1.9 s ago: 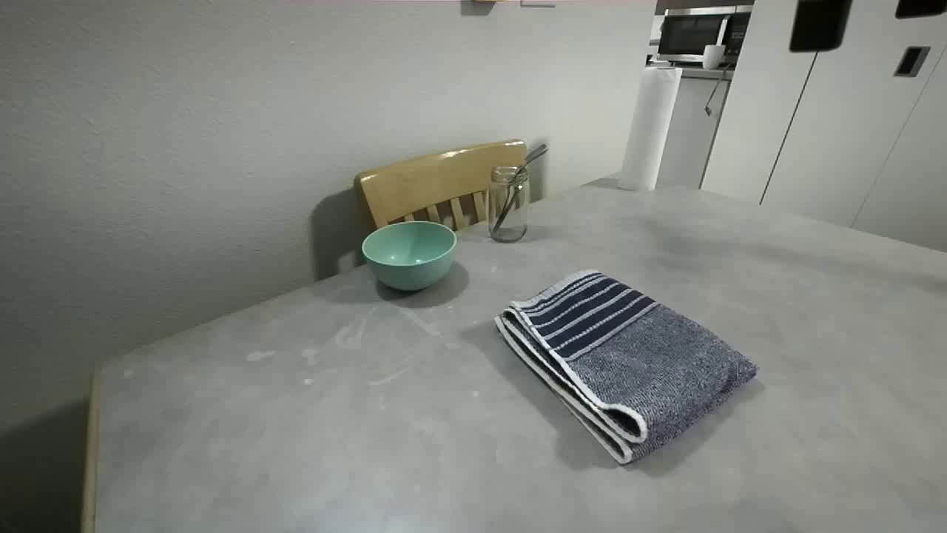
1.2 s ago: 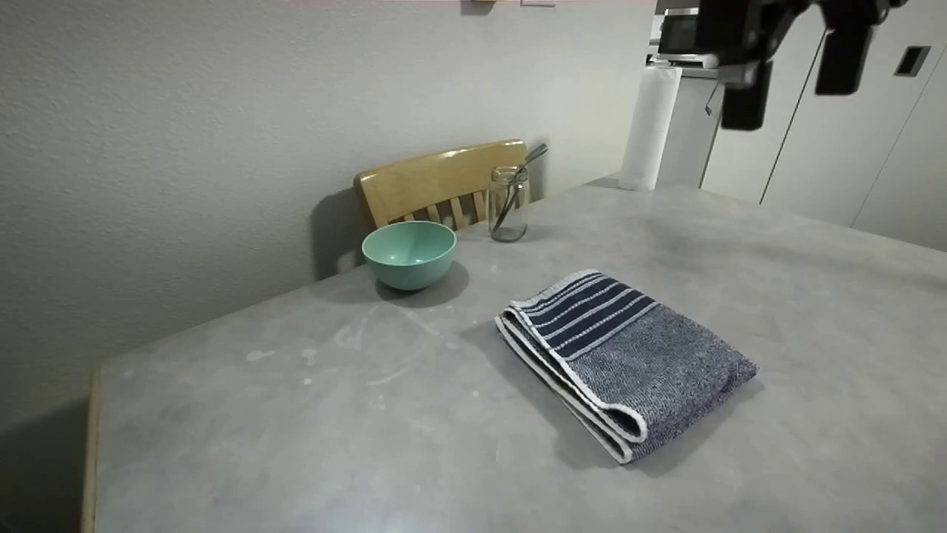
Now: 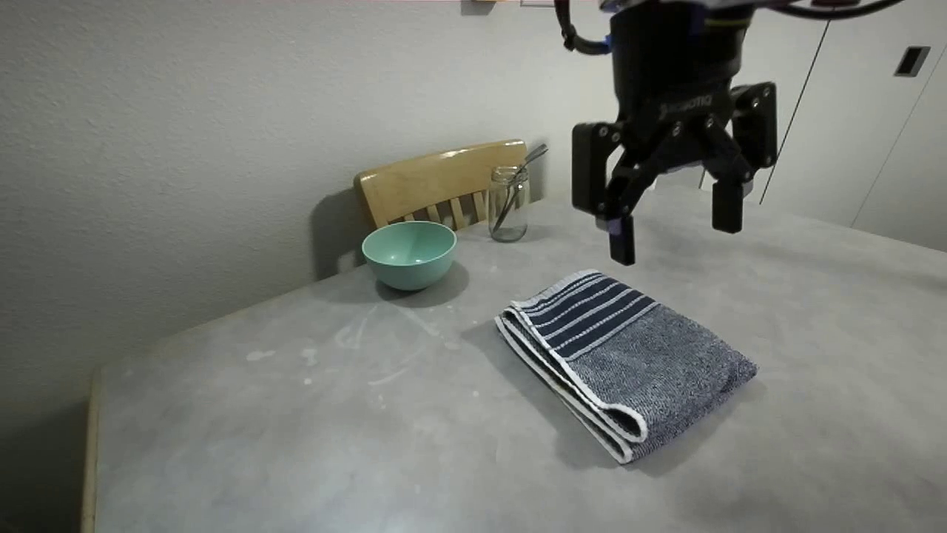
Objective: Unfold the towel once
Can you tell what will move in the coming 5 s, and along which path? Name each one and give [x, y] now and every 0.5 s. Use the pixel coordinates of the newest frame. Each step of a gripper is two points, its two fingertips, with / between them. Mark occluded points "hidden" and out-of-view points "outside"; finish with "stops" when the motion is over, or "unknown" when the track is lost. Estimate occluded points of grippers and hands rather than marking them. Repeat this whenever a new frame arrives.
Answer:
gripper: [719, 225]/[627, 254] [702, 271]/[608, 297] [701, 271]/[608, 298] [707, 305]/[613, 338] [737, 343]/[641, 384] [772, 377]/[675, 426] [763, 380]/[690, 438] [743, 368]/[677, 426] [727, 375]/[665, 434] [680, 384]/[626, 443] [705, 378]/[656, 442]

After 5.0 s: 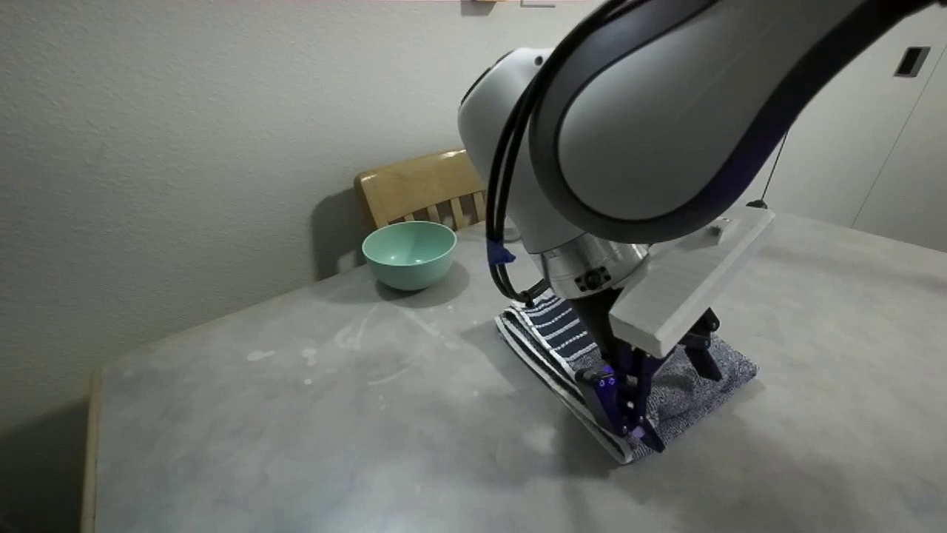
blue striped towel: [626, 361] [626, 361] [626, 361] [626, 361] [626, 361] [626, 361] [626, 361] [626, 362] [618, 374] [607, 392] [610, 399]
gripper: [705, 378]/[656, 442] [708, 363]/[660, 428] [711, 376]/[665, 441] [707, 382]/[662, 447] [675, 368]/[630, 433] [665, 364]/[619, 427] [676, 364]/[631, 425] [658, 386]/[635, 417] [589, 419]/[587, 421] [564, 441]/[563, 443] [597, 431]/[598, 432]

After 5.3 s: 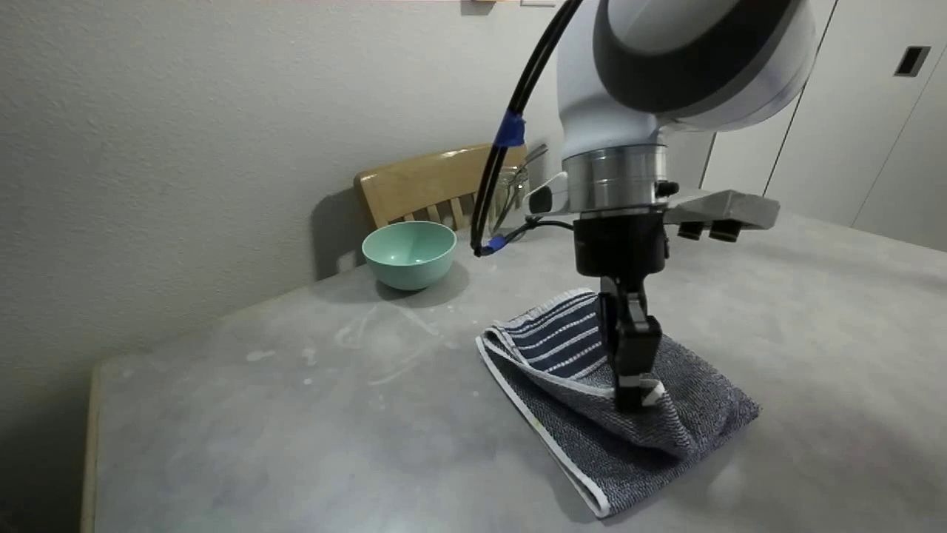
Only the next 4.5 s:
blue striped towel: [617, 398] [629, 389] [642, 380] [649, 372] [652, 369] [653, 367] [655, 368] [658, 374] stops
gripper: [625, 406]/[626, 408] [675, 361]/[676, 362] [719, 298]/[719, 299] [733, 268]/[731, 269] [741, 276]/[738, 277] [750, 276]/[747, 276] [768, 281]/[765, 281] [793, 277]/[769, 275] [767, 309]/[697, 311] [784, 315]/[693, 336]

